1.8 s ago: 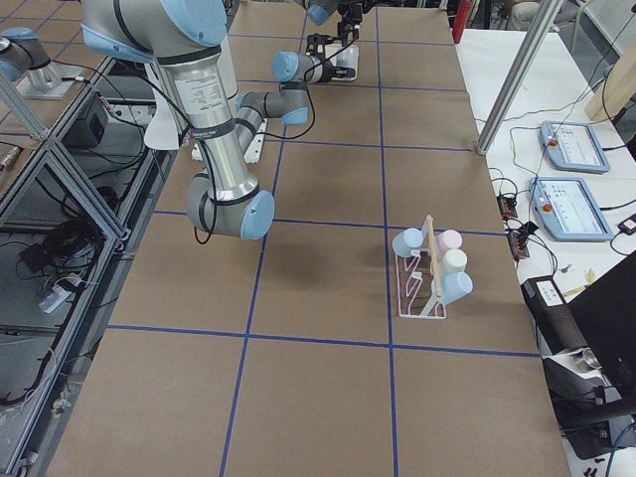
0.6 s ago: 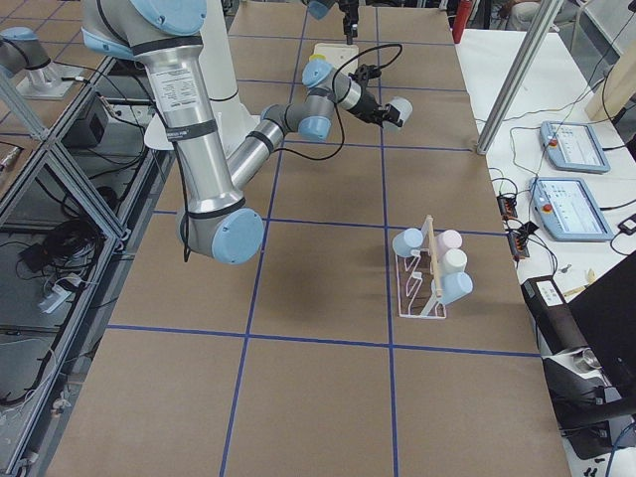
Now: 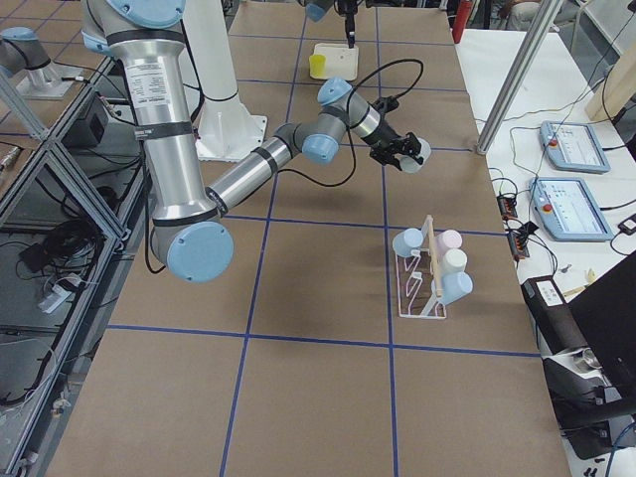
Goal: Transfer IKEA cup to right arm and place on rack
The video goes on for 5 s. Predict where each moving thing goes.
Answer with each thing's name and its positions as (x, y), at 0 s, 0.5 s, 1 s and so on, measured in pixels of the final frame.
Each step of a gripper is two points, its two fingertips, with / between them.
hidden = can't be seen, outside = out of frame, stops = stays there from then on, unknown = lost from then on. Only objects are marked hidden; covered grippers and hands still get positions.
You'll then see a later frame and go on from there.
grey cup: (414, 155) (414, 186) (413, 217) (412, 243) (412, 244) (416, 247) (418, 249) stops
robot's right gripper: (404, 170)/(422, 164) (408, 216)/(429, 206) (404, 243)/(425, 229) (409, 256)/(429, 241) (409, 254)/(427, 238) (414, 256)/(431, 240) (418, 258)/(434, 241) stops

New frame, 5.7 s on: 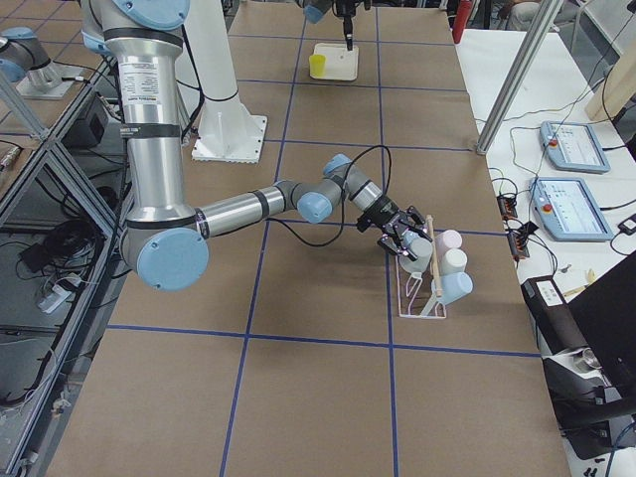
robot's left gripper: (350, 51)/(350, 47) (350, 52)/(350, 47) (350, 52)/(350, 47) (350, 52)/(349, 47) (349, 51)/(348, 47) (349, 49)/(347, 45) (352, 42)/(346, 41) (352, 31)/(344, 34) (352, 25)/(342, 29) (349, 28)/(339, 30) (339, 38)/(329, 42)
robot's right gripper: (417, 260)/(430, 244) (415, 259)/(427, 243) (414, 258)/(427, 242) (410, 258)/(427, 236) (412, 243)/(429, 220) (406, 239)/(429, 216) (393, 224)/(419, 210) (380, 194)/(402, 196) (373, 172)/(392, 182) stops

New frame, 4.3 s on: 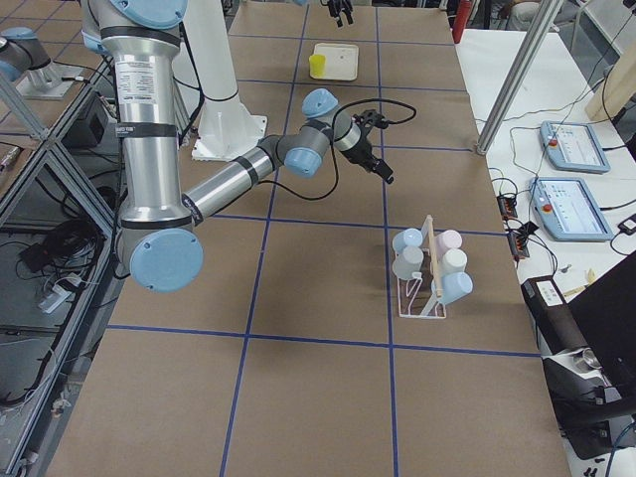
yellow cup: (317, 66) (317, 66) (317, 66) (317, 65) (316, 65) (316, 65) (323, 62) (336, 58) (345, 54) (347, 52) (350, 54)
robot's left gripper: (351, 25)/(341, 28) (344, 33)/(334, 35) (333, 42)/(324, 47) (328, 50)/(319, 56) (324, 55)/(317, 61) (321, 59)/(321, 59) (324, 55)/(324, 55) (337, 44)/(337, 44) (348, 48)/(347, 49) (346, 47)/(346, 47) (357, 46)/(357, 46)
robot's right gripper: (372, 171)/(391, 181) (370, 171)/(389, 181) (368, 171)/(387, 182) (368, 172)/(387, 183) (368, 174)/(387, 185) (368, 175)/(387, 186) (367, 175)/(387, 186) (369, 175)/(389, 185) (366, 155)/(387, 163) (365, 132)/(386, 140) (354, 115)/(373, 121)

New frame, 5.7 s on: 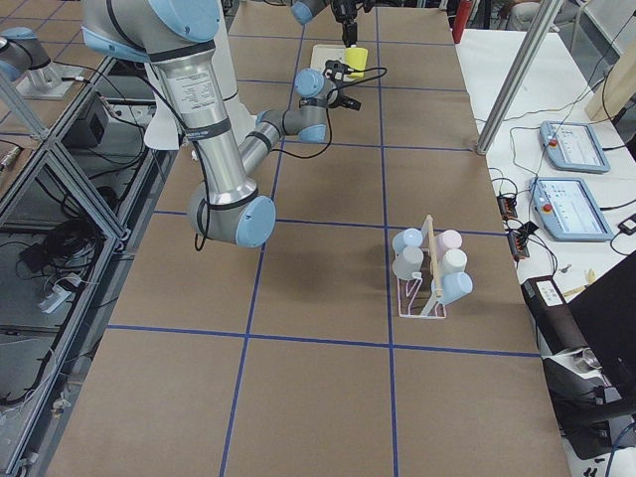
yellow cup: (356, 62) (350, 63) (344, 65) (342, 67) (341, 69) (340, 72) (340, 72) (339, 72) (339, 72) (339, 72) (345, 77)
robot's left gripper: (355, 59)/(355, 59) (347, 61)/(347, 61) (342, 62)/(342, 62) (342, 62)/(342, 62) (343, 65)/(343, 65) stops
robot's right gripper: (335, 101)/(356, 108) (333, 94)/(355, 100) (332, 91)/(354, 97) (328, 89)/(350, 95) (325, 86)/(348, 93) (324, 84)/(346, 90) stops

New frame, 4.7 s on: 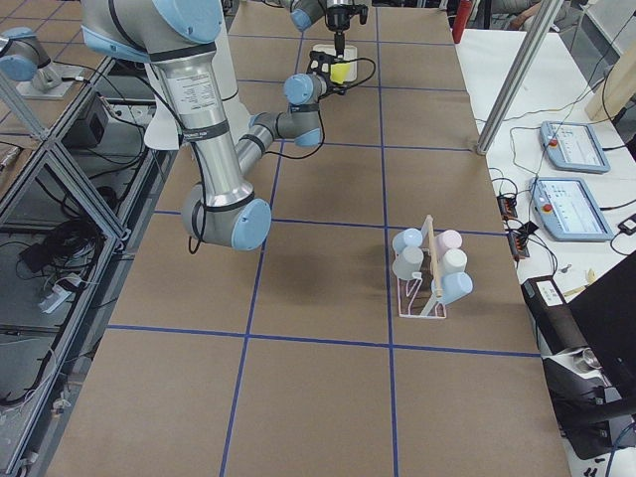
yellow cup: (339, 72) (349, 80) (360, 88) (372, 102) (393, 147) (413, 191) (421, 228) (418, 250) (413, 260) (413, 266) (417, 268)
robot's left gripper: (341, 69)/(341, 69) (341, 68)/(341, 64) (350, 62)/(347, 58) (355, 61)/(348, 60) stops
robot's right gripper: (326, 82)/(342, 87) (327, 83)/(343, 87) (333, 90)/(348, 95) (358, 113)/(374, 119) (394, 143)/(413, 147) (413, 195)/(436, 191) (416, 248)/(440, 236) (409, 270)/(430, 256) (409, 274)/(427, 260) (414, 276)/(431, 262) (419, 274)/(435, 261)

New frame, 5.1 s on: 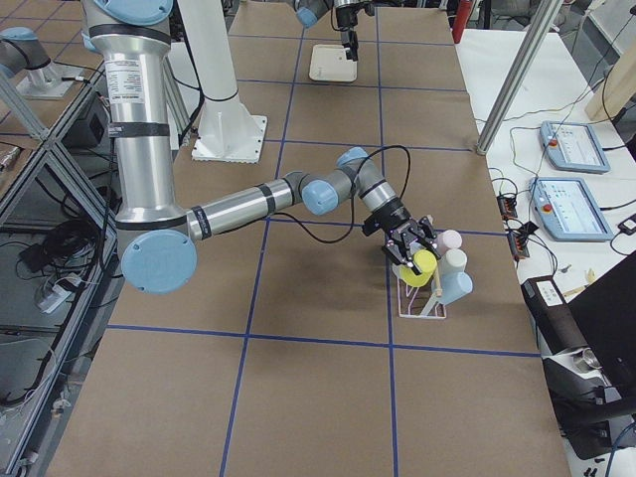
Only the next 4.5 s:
yellow cup: (418, 268) (422, 270) (422, 271) (421, 272) (420, 273) (419, 274) (418, 275) (416, 277) (414, 280) (411, 283)

